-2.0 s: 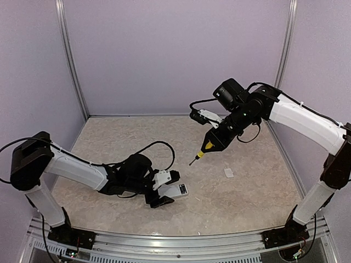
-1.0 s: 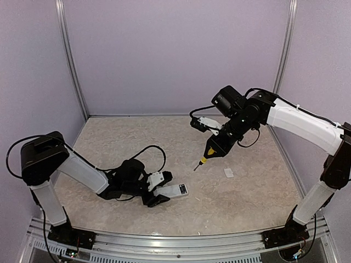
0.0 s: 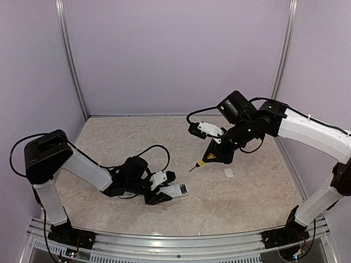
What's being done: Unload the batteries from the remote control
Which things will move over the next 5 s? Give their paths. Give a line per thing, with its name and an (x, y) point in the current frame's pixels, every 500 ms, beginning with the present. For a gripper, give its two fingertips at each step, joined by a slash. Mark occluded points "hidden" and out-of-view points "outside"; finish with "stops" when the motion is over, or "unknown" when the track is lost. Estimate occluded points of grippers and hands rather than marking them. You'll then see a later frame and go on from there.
yellow-handled screwdriver: (205, 160) (211, 159) (206, 176) (205, 184) (204, 184) (203, 184) (202, 185) (200, 188) stops
small black battery: (184, 189) (185, 198) (188, 198) (189, 197) (188, 193) (187, 191) stops
robot's right gripper: (204, 160)/(205, 157) (213, 160)/(213, 156) (210, 176)/(209, 171) (207, 186)/(206, 182) (206, 187)/(205, 183) (202, 186)/(201, 182) stops

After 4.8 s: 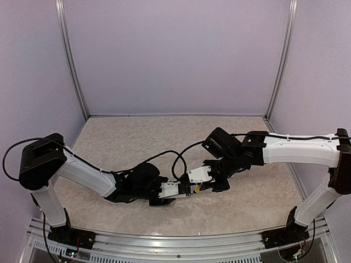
yellow-handled screwdriver: (199, 188) (199, 187) (200, 187) (199, 187) (195, 187) (194, 186) (197, 186) (199, 186) (200, 174) (195, 171) (194, 173)
small black battery: (189, 190) (189, 190) (189, 190) (188, 189) hidden hidden hidden hidden (185, 185) stops
robot's right gripper: (201, 189)/(200, 185) (202, 188)/(201, 184) (202, 188)/(201, 185) (201, 188)/(200, 184) (198, 187)/(197, 183) (196, 187)/(195, 183) (198, 187)/(197, 184) (200, 186)/(199, 182) (200, 175)/(200, 172) (194, 172)/(195, 169) (194, 176)/(195, 173)

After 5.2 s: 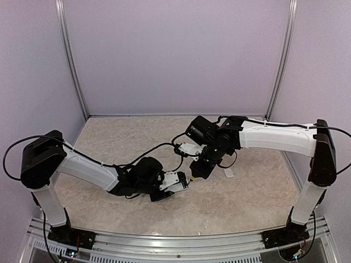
yellow-handled screwdriver: (195, 175) (193, 173) (191, 172) (192, 170) (193, 168) (194, 167) (198, 164) (202, 160) (202, 164) (198, 162) (198, 168)
small black battery: (185, 183) (185, 182) (184, 180) (184, 180) (184, 180) (184, 180) (187, 179) (188, 181) (190, 183) (192, 186) (193, 188)
robot's left gripper: (169, 181)/(173, 193) (169, 181)/(172, 192) (168, 180)/(173, 191) (168, 180)/(172, 191) (167, 180)/(172, 191) (167, 180)/(172, 191) (172, 178)/(177, 189) (172, 180)/(175, 191) (175, 179)/(177, 192) (176, 181)/(178, 194) (177, 184)/(178, 196)
robot's right gripper: (194, 175)/(196, 173) (192, 173)/(195, 170) (190, 170)/(193, 168) (191, 169)/(193, 167) (192, 168)/(195, 166) (193, 168)/(195, 166) (198, 163)/(200, 161) (203, 159)/(205, 157) (201, 163)/(202, 160) (198, 160)/(199, 157) (198, 169)/(198, 167)

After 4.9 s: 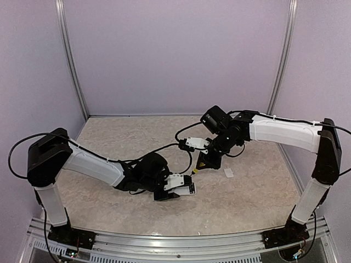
yellow-handled screwdriver: (198, 168) (200, 171) (200, 171) (200, 172) stops
robot's right gripper: (198, 168)/(198, 165) (199, 171)/(200, 168) (199, 171)/(200, 168) (199, 172)/(199, 168) (200, 174)/(201, 171) (203, 176)/(203, 172) stops

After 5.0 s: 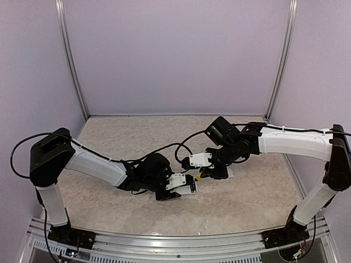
white remote control: (177, 190) (177, 189) (177, 188) (177, 188) (174, 188) (170, 185) (165, 178) (164, 173) (166, 170) (171, 163) (174, 164)
yellow-handled screwdriver: (201, 175) (201, 174) (202, 173) (201, 173) (201, 173) (198, 170) (202, 177) (206, 175) (214, 161) (216, 146) (212, 137)
small black battery: (194, 187) (194, 186) (194, 186) (194, 186) (191, 187) (187, 184) (184, 189) stops
robot's left gripper: (178, 184)/(179, 196) (178, 184)/(179, 195) (177, 183)/(179, 195) (177, 183)/(179, 195) (176, 183)/(177, 195) (171, 180)/(172, 193) (166, 171)/(167, 184) (165, 168)/(167, 181) (163, 166)/(168, 178) (166, 157)/(173, 169) (169, 159)/(175, 171)
robot's right gripper: (202, 176)/(202, 172) (202, 174)/(202, 171) (203, 173)/(203, 169) (203, 173)/(202, 170) (203, 174)/(203, 171) (200, 172)/(200, 169) (203, 180)/(203, 177) (207, 178)/(207, 175) (213, 164)/(213, 160) (215, 147)/(218, 144) (213, 138)/(215, 136)

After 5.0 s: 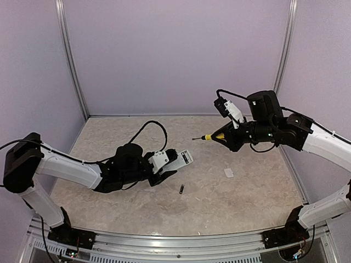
white remote control: (174, 164) (174, 166) (174, 172) (175, 173) (175, 173) (175, 173) (175, 175) (174, 178) (173, 180) stops
yellow-handled screwdriver: (212, 137) (208, 148) (206, 155) (206, 155) (205, 156) (205, 157) (205, 159) (206, 162) (207, 165) stops
robot's left gripper: (169, 159)/(175, 171) (170, 161)/(175, 174) (171, 167)/(175, 180) (172, 168)/(176, 181) (172, 168)/(177, 180) (172, 168)/(177, 180) (172, 170)/(176, 183) (171, 173)/(175, 185) (171, 175)/(175, 187) stops
robot's right gripper: (213, 137)/(215, 135) (208, 148)/(210, 147) (206, 154)/(208, 153) (205, 154)/(207, 153) (205, 155)/(207, 154) (204, 156)/(207, 155) (205, 158)/(207, 157) (206, 161)/(208, 160) (207, 163)/(209, 163) (209, 165)/(210, 164) (206, 167)/(208, 167)

